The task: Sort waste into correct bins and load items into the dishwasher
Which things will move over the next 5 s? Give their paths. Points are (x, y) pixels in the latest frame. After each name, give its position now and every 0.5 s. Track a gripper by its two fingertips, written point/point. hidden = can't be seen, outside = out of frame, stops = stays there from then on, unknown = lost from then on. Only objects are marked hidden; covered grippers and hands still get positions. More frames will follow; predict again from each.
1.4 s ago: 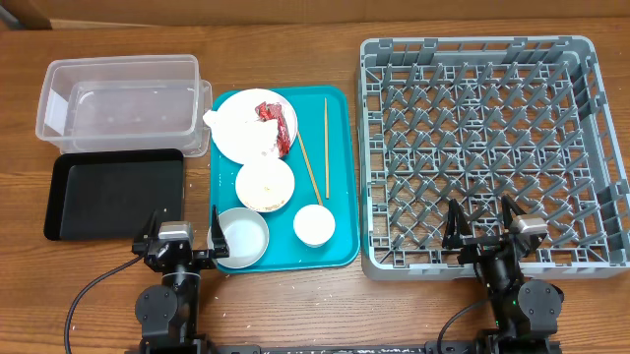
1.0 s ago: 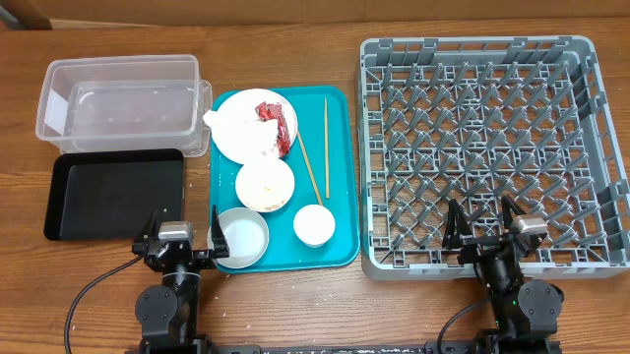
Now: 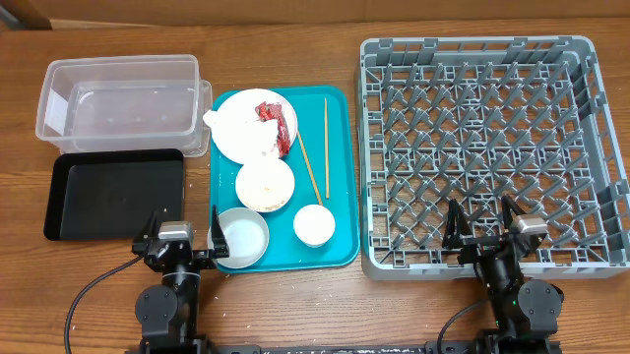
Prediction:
red wrapper: (275, 128) (275, 128) (275, 128) (275, 128) (275, 128) (275, 128) (275, 128) (268, 128) (242, 102) (185, 97) (172, 114)
large crumpled white napkin: (249, 139) (249, 139) (249, 139) (249, 139) (249, 139) (249, 139) (249, 139) (248, 136) (237, 124) (175, 113) (148, 121)
robot's left gripper: (158, 211)/(212, 207) (158, 210)/(212, 207) (172, 205)/(226, 209) (176, 160)/(231, 170) (214, 105)/(262, 111) (232, 118)/(276, 118) (243, 127)/(285, 127) (255, 131)/(267, 131) (257, 96)/(258, 96) (159, 80)/(161, 80) (134, 105)/(164, 94)

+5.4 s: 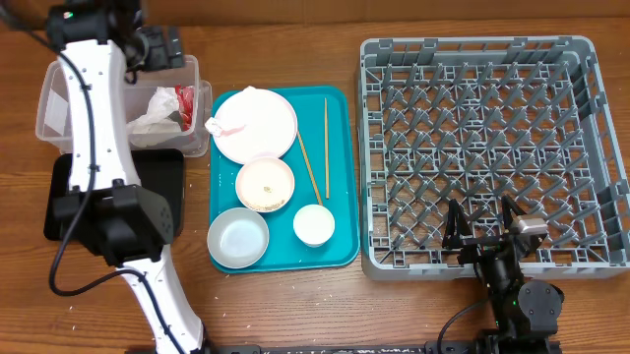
small crumpled white napkin: (226, 116) (226, 116) (226, 116) (229, 117) (212, 88) (159, 97) (143, 112) (139, 114) (136, 114) stops
robot's left gripper: (133, 65)/(183, 56) (218, 70)/(259, 88) (228, 105)/(264, 121) (245, 117)/(251, 120) (233, 74)/(234, 74) (139, 90)/(147, 87) (129, 111)/(161, 95) (161, 53)/(209, 44) (202, 71)/(259, 72) (210, 71)/(267, 73) (252, 103)/(306, 104)

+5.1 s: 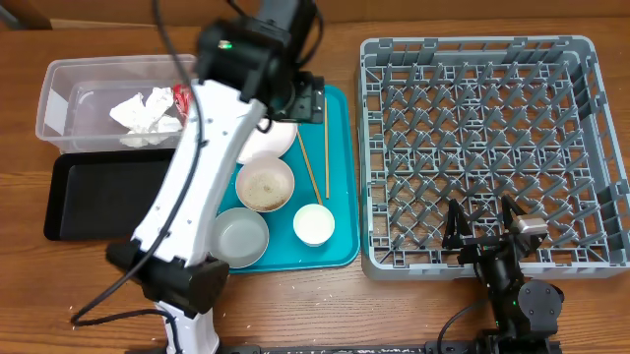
pink bowl: (265, 184) (265, 184) (265, 184) (264, 185) (254, 185) (225, 155) (167, 166) (134, 183) (112, 168) (104, 150) (102, 147)
rice grains: (265, 189) (265, 189) (265, 189) (264, 190) (254, 191) (223, 160) (162, 172) (128, 198) (119, 204) stops
robot's left gripper: (259, 112)/(310, 111) (279, 163)/(313, 157) (285, 183)/(299, 181) (291, 185)/(293, 184) (289, 181)/(289, 181) (267, 140)/(267, 140) (184, 145)/(184, 145) (151, 178)/(151, 178) (110, 156)/(110, 156) (99, 141)/(99, 141) (96, 138)/(96, 138)

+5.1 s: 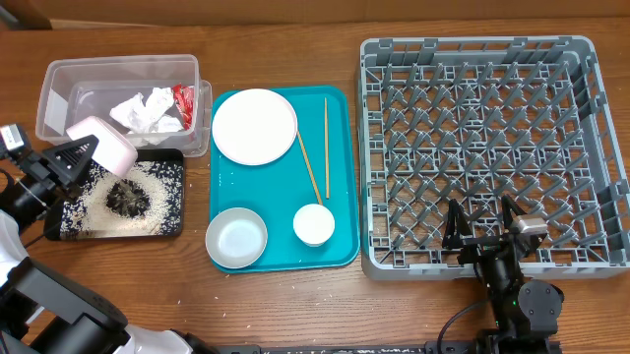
pink bowl: (102, 147) (113, 147) (176, 142) (251, 159) (257, 182) (262, 185) stops
robot's left gripper: (96, 138)/(96, 138) (93, 136)/(93, 136) (197, 119)/(197, 119) (278, 162)/(278, 162) (279, 187)/(280, 187) (270, 184)/(288, 187) (279, 156)/(306, 164) (284, 141)/(310, 150) (270, 132)/(299, 144) (269, 136)/(297, 147) (256, 156)/(285, 164)

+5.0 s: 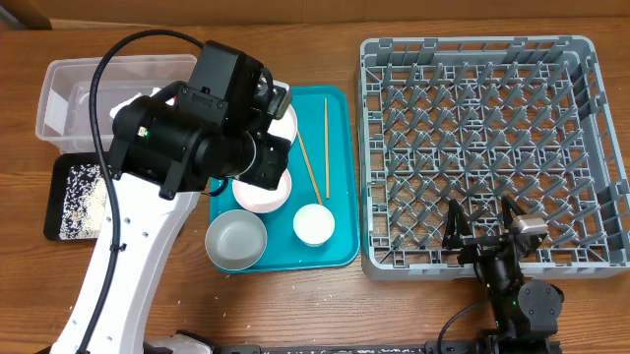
white cup: (314, 225) (314, 225) (316, 227) (323, 224) (326, 198) (319, 148) (321, 137) (322, 133) (322, 133) (322, 142) (321, 148)
wooden chopstick: (306, 159) (306, 159) hidden hidden hidden (315, 176) stops
robot's left gripper: (256, 156)/(285, 164) (275, 179)/(300, 183) (296, 209)/(319, 212) (309, 217)/(309, 217) (309, 187)/(309, 187) (300, 146)/(300, 146) (304, 136)/(304, 136) (304, 134)/(304, 134) (304, 135)/(304, 135) (304, 145)/(304, 145) (303, 149)/(303, 149)
robot's right gripper: (453, 200)/(503, 195) (453, 200)/(503, 195) (453, 200)/(503, 195) (453, 200)/(503, 195) (453, 200)/(503, 195) (450, 199)/(501, 185) (440, 180)/(486, 159) (404, 133)/(430, 104) (402, 132)/(418, 108) (407, 98)/(422, 98) (358, 131)/(364, 119)

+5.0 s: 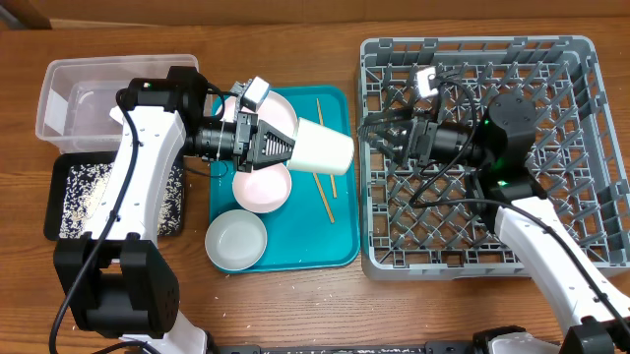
white cup: (321, 148) (321, 147) (321, 146) (321, 140) (361, 112) (386, 138) (393, 174) (400, 215) (399, 243) stops
robot's left gripper: (303, 149)/(303, 149) (303, 148)/(303, 148) (303, 147)/(304, 147) (303, 145)/(303, 144) (302, 144)/(304, 138) (266, 120)/(286, 119) (240, 117)/(266, 115) (233, 119)/(260, 117) (233, 121)/(260, 119) (233, 122)/(260, 120) (217, 96)/(247, 94)
robot's right gripper: (358, 131)/(364, 119) (332, 155)/(335, 139) (326, 157)/(328, 143) (326, 152)/(329, 140) (372, 121)/(376, 115) (391, 143)/(404, 152) (398, 187)/(429, 191) (414, 222)/(446, 229) (393, 234)/(425, 238) (379, 220)/(427, 225) (330, 155)/(371, 154)

